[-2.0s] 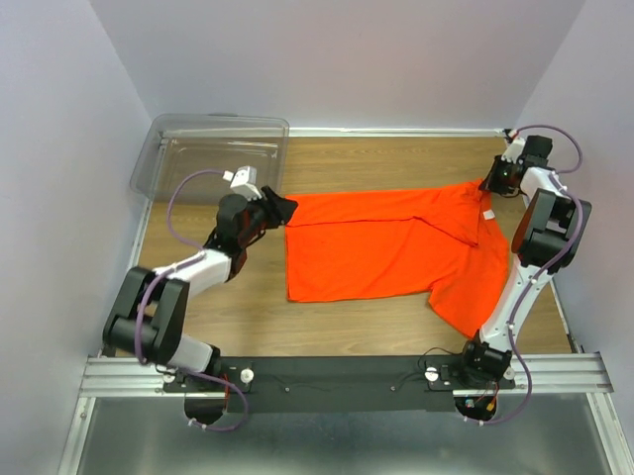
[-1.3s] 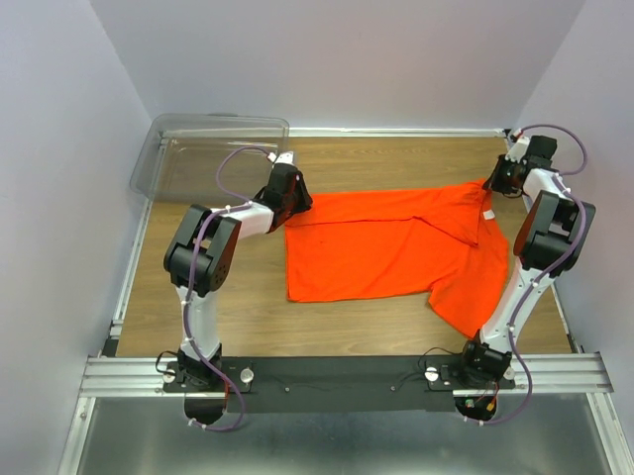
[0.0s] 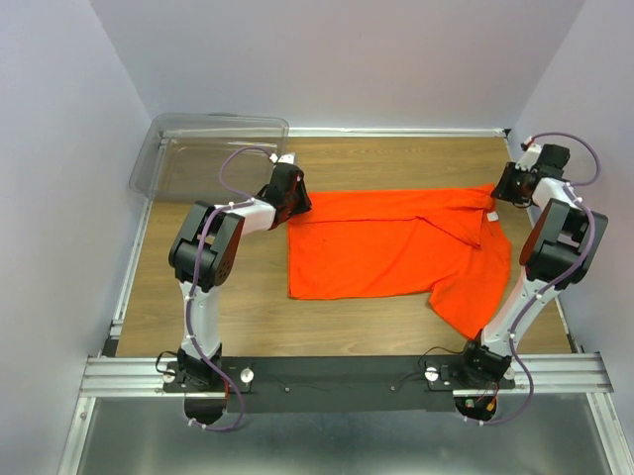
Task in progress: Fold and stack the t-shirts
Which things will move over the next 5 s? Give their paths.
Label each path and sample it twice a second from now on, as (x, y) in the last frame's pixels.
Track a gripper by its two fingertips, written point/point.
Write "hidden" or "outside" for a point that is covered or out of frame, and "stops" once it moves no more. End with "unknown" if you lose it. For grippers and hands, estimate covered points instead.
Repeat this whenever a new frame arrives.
robot's left gripper: (303, 204)/(308, 203) (303, 203)/(308, 202) (304, 203)/(309, 202) (304, 202)/(309, 201) (304, 202)/(309, 201) (304, 202)/(310, 201) (307, 198)/(316, 197) (301, 169)/(312, 170) (288, 193)/(300, 194) (282, 197)/(294, 199) (278, 203)/(290, 204)
robot's right gripper: (492, 195)/(498, 196) (488, 180)/(494, 182) (487, 185)/(491, 188) (489, 187)/(489, 187) (498, 192)/(498, 192) (497, 192)/(503, 194) (457, 185)/(468, 184) (436, 211)/(444, 207) (435, 219)/(443, 215) (438, 213)/(447, 208) (434, 221)/(438, 218)

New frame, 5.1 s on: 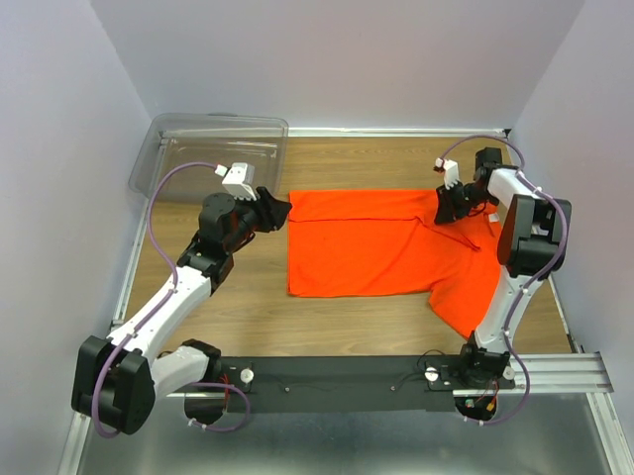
robot's right gripper: (435, 222)/(437, 221) (428, 225)/(428, 225) (418, 229)/(418, 229) (435, 226)/(442, 220) (454, 259)/(461, 251) (457, 261)/(463, 254) (460, 256)/(462, 253) (462, 254)/(462, 254) (461, 250)/(461, 250) (459, 252)/(459, 252) (456, 244)/(471, 233)

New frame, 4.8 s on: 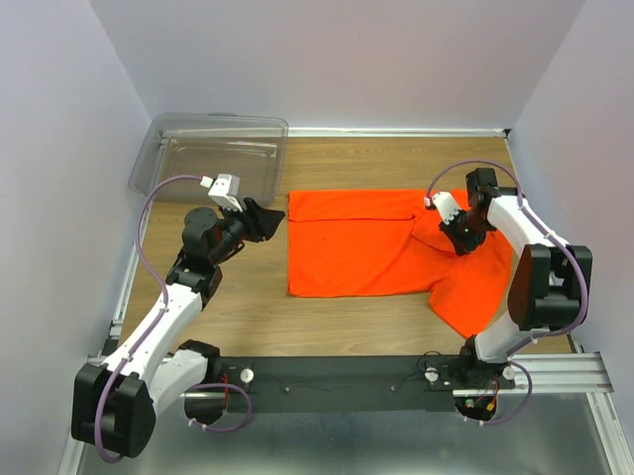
orange t-shirt: (406, 249) (406, 249) (406, 249) (407, 248) (413, 245) (416, 243) (417, 242) (417, 242) (416, 240) (398, 242) (397, 242)
robot's left gripper: (272, 210)/(283, 211) (269, 217)/(282, 218) (270, 235)/(282, 235) (270, 236)/(283, 235) (272, 236)/(284, 236) (276, 234)/(288, 234) (305, 292)/(315, 288) (305, 287)/(313, 282) (304, 275)/(304, 275) (275, 260)/(275, 260) (278, 253)/(278, 253)
robot's right gripper: (458, 254)/(459, 254) (489, 194)/(509, 193) (486, 188)/(499, 192) (492, 193)/(493, 193) (498, 185)/(498, 185) (472, 169)/(493, 166) (404, 246)/(411, 224) (416, 277)/(423, 253) (453, 287)/(463, 266) (473, 308)/(479, 289) (451, 320)/(450, 306)

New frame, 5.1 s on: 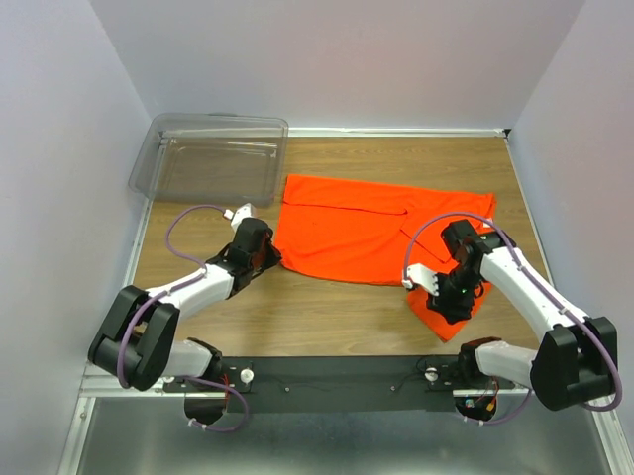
robot's right gripper: (449, 322)/(448, 308) (436, 332)/(436, 319) (433, 334)/(435, 325) (431, 333)/(434, 323) (427, 331)/(431, 321) (430, 323)/(430, 323) (417, 300)/(417, 300) (405, 294)/(410, 280) (437, 327)/(432, 310) (432, 330)/(425, 314) (424, 325)/(419, 313)

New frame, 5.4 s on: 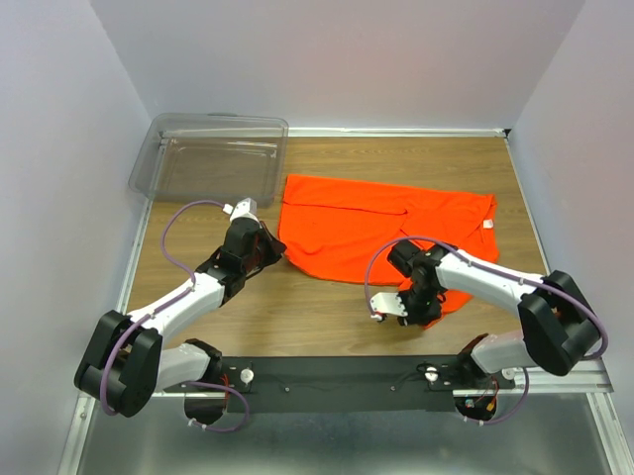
orange t-shirt: (395, 239) (394, 238) (392, 237) (391, 235) (388, 235) (387, 234) (385, 231) stops
robot's left gripper: (284, 245)/(284, 245) (285, 245)/(285, 245) (284, 247)/(284, 247) (283, 250)/(283, 250) (277, 266)/(277, 266) (283, 261)/(283, 261) (276, 263)/(276, 263) (273, 266)/(273, 266) (273, 260)/(273, 260) (278, 262)/(278, 262) (283, 259)/(283, 259)
robot's right gripper: (424, 324)/(422, 319) (420, 305)/(420, 305) (445, 293)/(445, 293) (463, 270)/(463, 270) (470, 263)/(470, 263) (467, 250)/(467, 250) (471, 240)/(471, 240) (478, 224)/(478, 224) (495, 218)/(495, 218) (484, 221)/(484, 221) (478, 223)/(478, 223)

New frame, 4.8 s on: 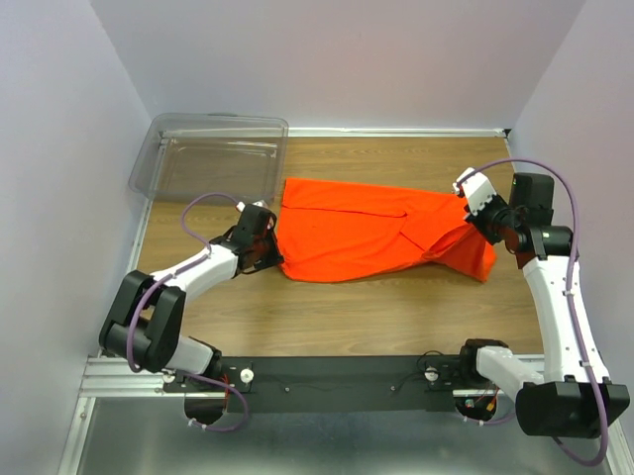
robot's left gripper: (283, 260)/(283, 260) (281, 259)/(281, 259) (276, 253)/(276, 253) (279, 259)/(279, 259) (271, 275)/(286, 267) (269, 287)/(281, 277) (274, 276)/(280, 271) (276, 274)/(276, 274) (279, 261)/(279, 261) (282, 247)/(282, 247) (285, 234)/(285, 234)
robot's right gripper: (480, 221)/(480, 221) (476, 222)/(476, 222) (478, 218)/(478, 218) (482, 214)/(482, 214) (479, 214)/(479, 214) (478, 214)/(478, 214) (478, 214)/(478, 214) (479, 214)/(479, 214) (481, 204)/(481, 204) (485, 200)/(485, 200) (497, 200)/(497, 200)

